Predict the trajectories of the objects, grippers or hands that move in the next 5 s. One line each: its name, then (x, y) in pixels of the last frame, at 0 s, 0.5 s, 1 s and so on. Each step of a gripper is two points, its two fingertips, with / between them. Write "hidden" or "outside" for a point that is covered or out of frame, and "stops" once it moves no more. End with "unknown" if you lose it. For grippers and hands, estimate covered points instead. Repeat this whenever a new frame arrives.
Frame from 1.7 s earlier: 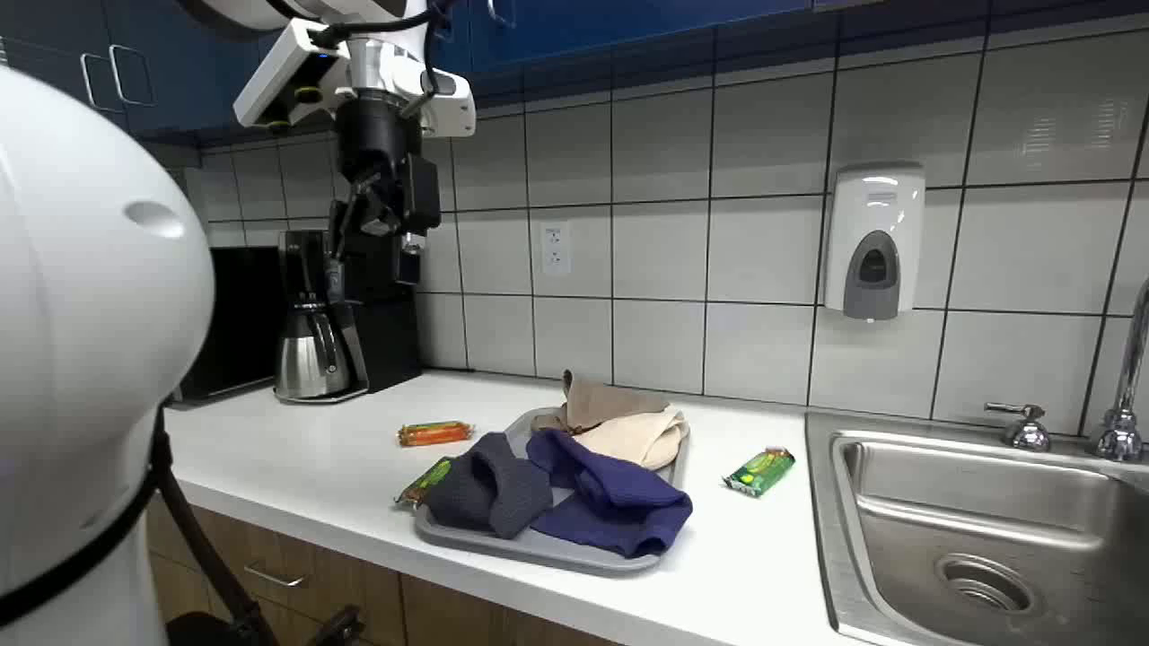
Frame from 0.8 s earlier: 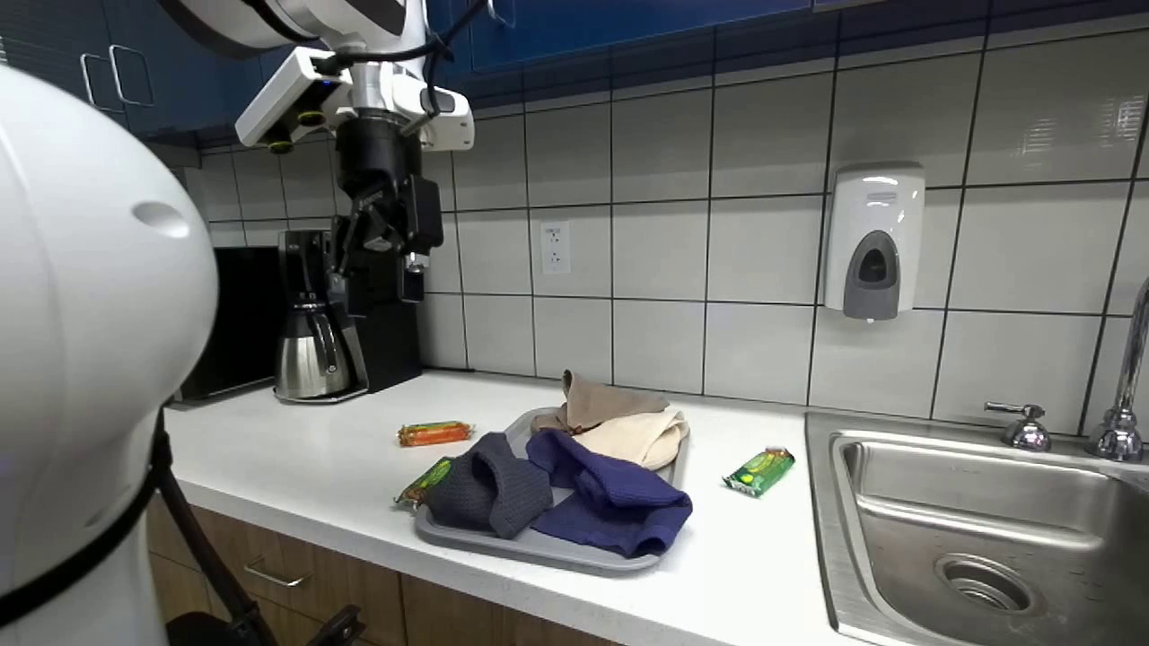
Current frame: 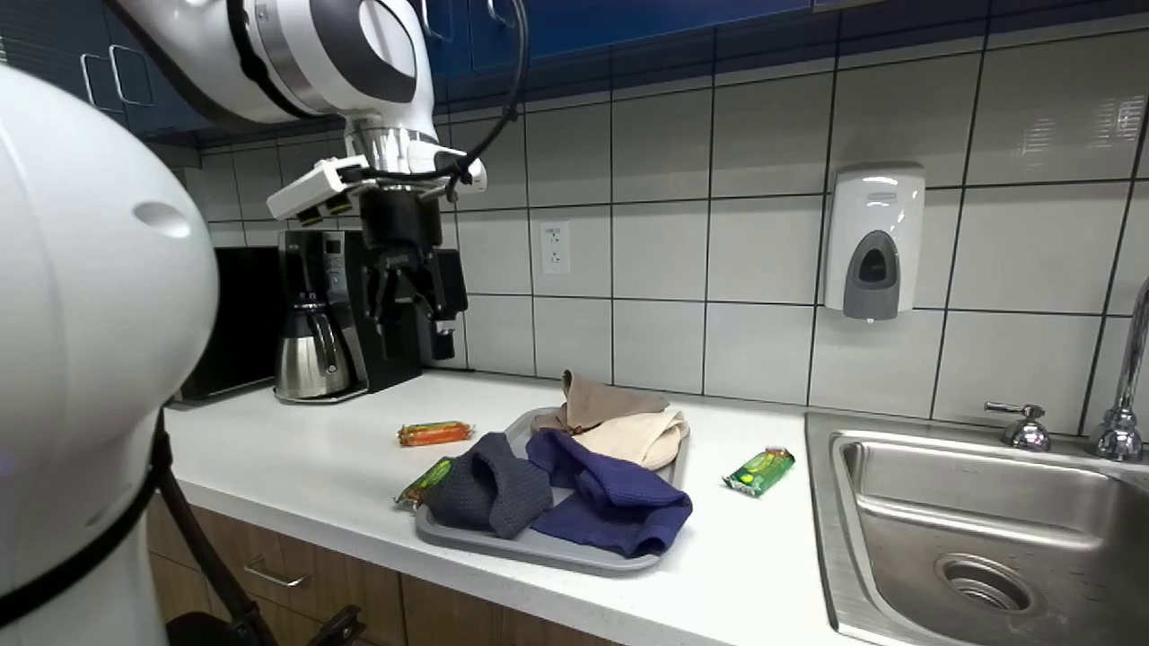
dark grey cloth: (488, 488) (488, 488) (488, 488) (488, 488) (488, 489) (488, 491) (488, 493) (489, 494) (492, 486) (495, 469) (498, 452)
gripper: (446, 357)/(397, 357) (455, 397)/(407, 390) (463, 428)/(417, 416) (473, 463)/(429, 445) (484, 483)/(444, 460) (497, 484)/(461, 461) (506, 488)/(472, 464) (505, 497)/(471, 474) (498, 503)/(480, 490) (498, 489)/(494, 486) (501, 461)/(497, 458)

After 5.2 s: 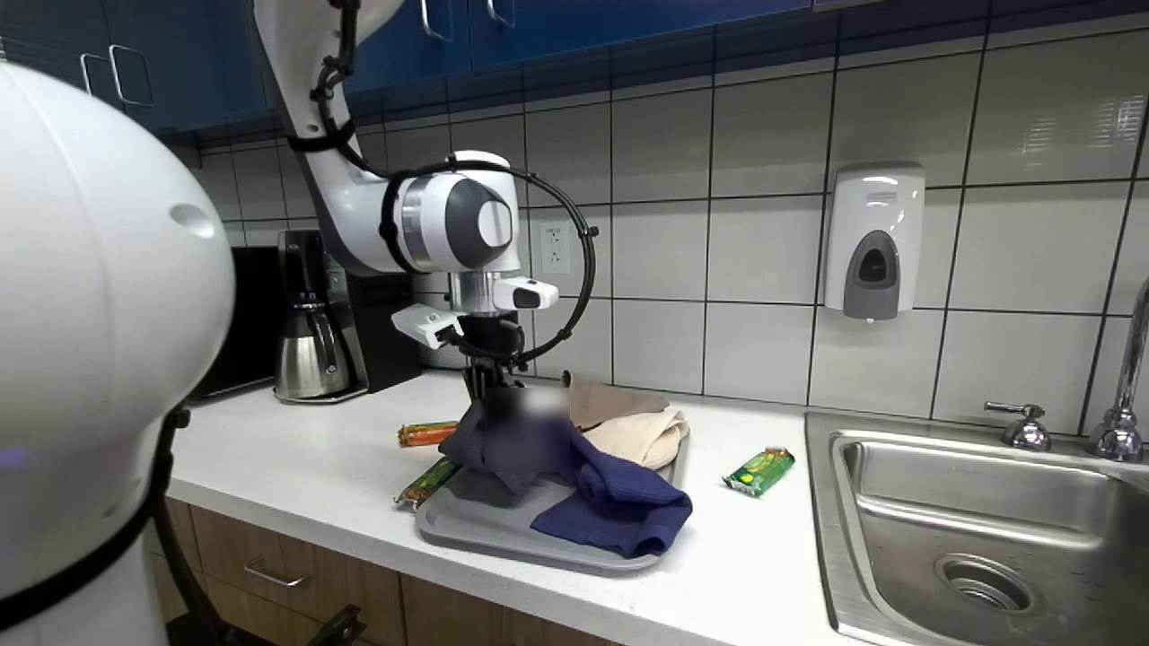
dark grey cloth: (499, 445) (461, 419) (423, 393) (393, 381) (368, 379) (347, 394) (326, 410) (322, 426) (325, 431) (328, 437) (328, 440)
gripper: (497, 444)/(494, 442) (470, 397)/(466, 395) (425, 378)/(421, 377) (388, 364)/(384, 363) (366, 364)/(361, 363) (350, 388)/(345, 387) (326, 403)/(321, 403) (323, 425)/(318, 424) (329, 432)/(324, 432) (343, 431)/(321, 428) (356, 414)/(313, 408)

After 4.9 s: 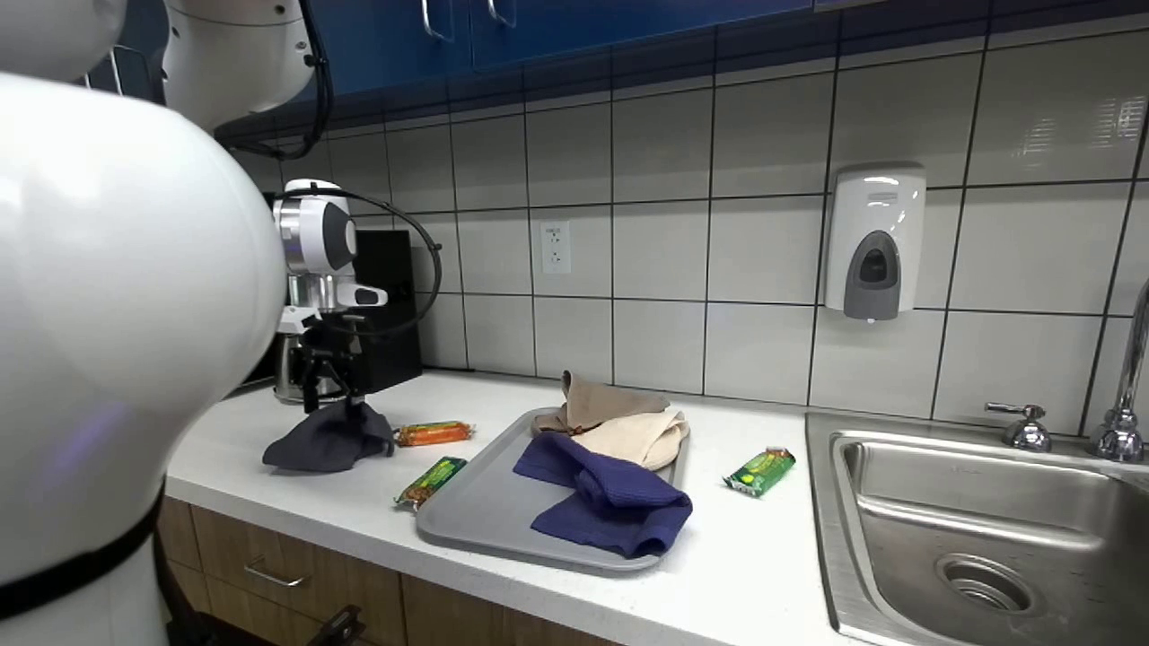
gripper: (355, 417)/(314, 411) (355, 397)/(313, 392) (360, 384)/(317, 380) (385, 385)/(343, 381) (414, 385)/(373, 381) (454, 385)/(412, 380) (491, 390)/(447, 384) (523, 408)/(475, 400) (559, 419)/(502, 412) (576, 428)/(512, 424) (597, 440)/(533, 439)

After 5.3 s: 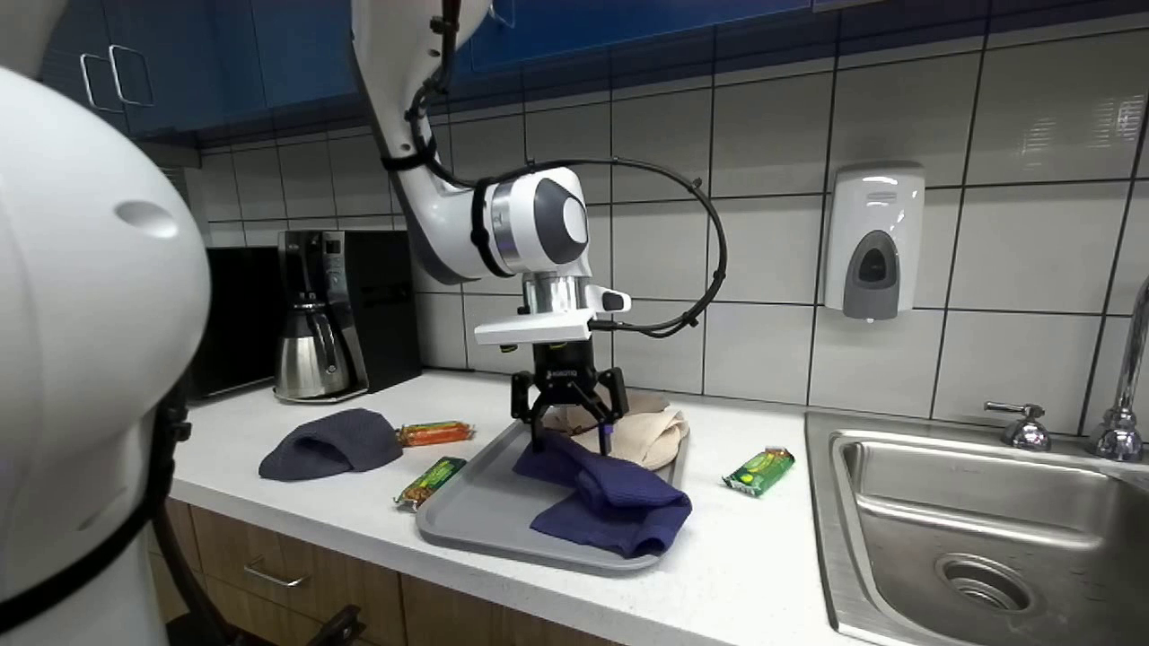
navy blue cloth: (607, 497) (607, 497) (609, 499) (606, 499) (603, 493) (599, 485) (596, 469) (597, 448) (615, 440) (648, 441) (682, 457)
gripper: (604, 453)/(541, 452) (619, 469)/(557, 468) (631, 479)/(568, 479) (627, 490)/(574, 489) (612, 493)/(596, 492) (606, 481)/(600, 481) (606, 451)/(599, 451) (609, 421)/(603, 421) (629, 407)/(622, 407) (666, 408)/(659, 408) (701, 424)/(694, 423)

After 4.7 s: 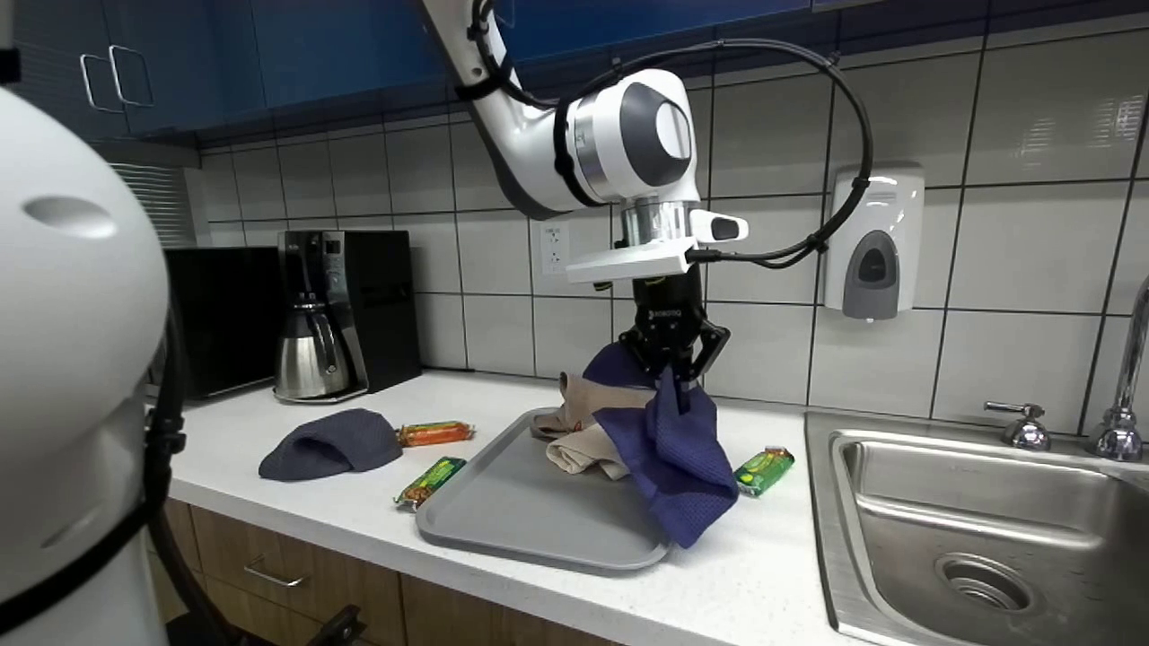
navy blue cloth: (666, 447) (696, 466) (715, 490) (728, 514) (735, 528) (739, 534) stops
gripper: (683, 413)/(676, 412) (713, 438)/(706, 437) (734, 466)/(728, 464) (750, 502)/(744, 500) (752, 518)/(746, 516) (770, 509)/(733, 497) (780, 469)/(718, 454) (753, 430)/(696, 419) (705, 416)/(655, 406) (675, 418)/(632, 407) (659, 442)/(622, 426)

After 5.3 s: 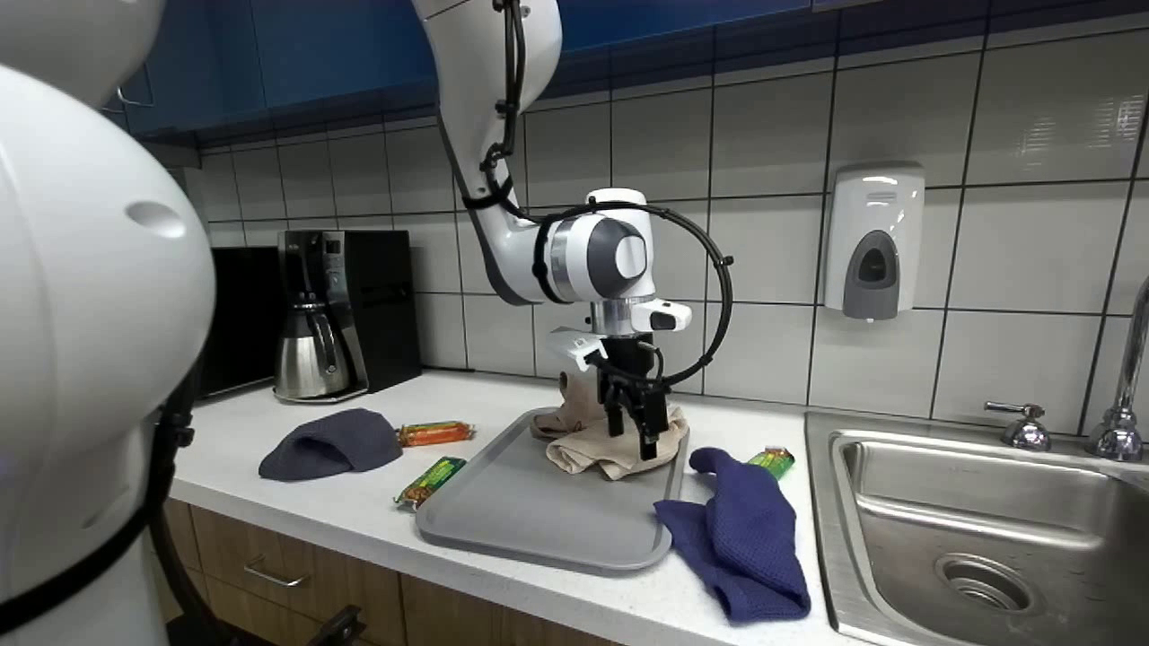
cream cloth: (625, 441) (621, 444) (620, 447) (621, 450) (622, 445) (631, 427) (657, 408) (683, 390) (723, 380) (752, 386) (767, 393)
gripper: (650, 458)/(616, 437) (642, 483)/(612, 457) (639, 484)/(616, 462) (632, 476)/(625, 469) (631, 470)/(625, 464) (634, 436)/(629, 431) (648, 404)/(642, 399) (676, 387)/(669, 382) (715, 376)/(708, 371) (746, 384)/(739, 379) (757, 399)/(750, 394)

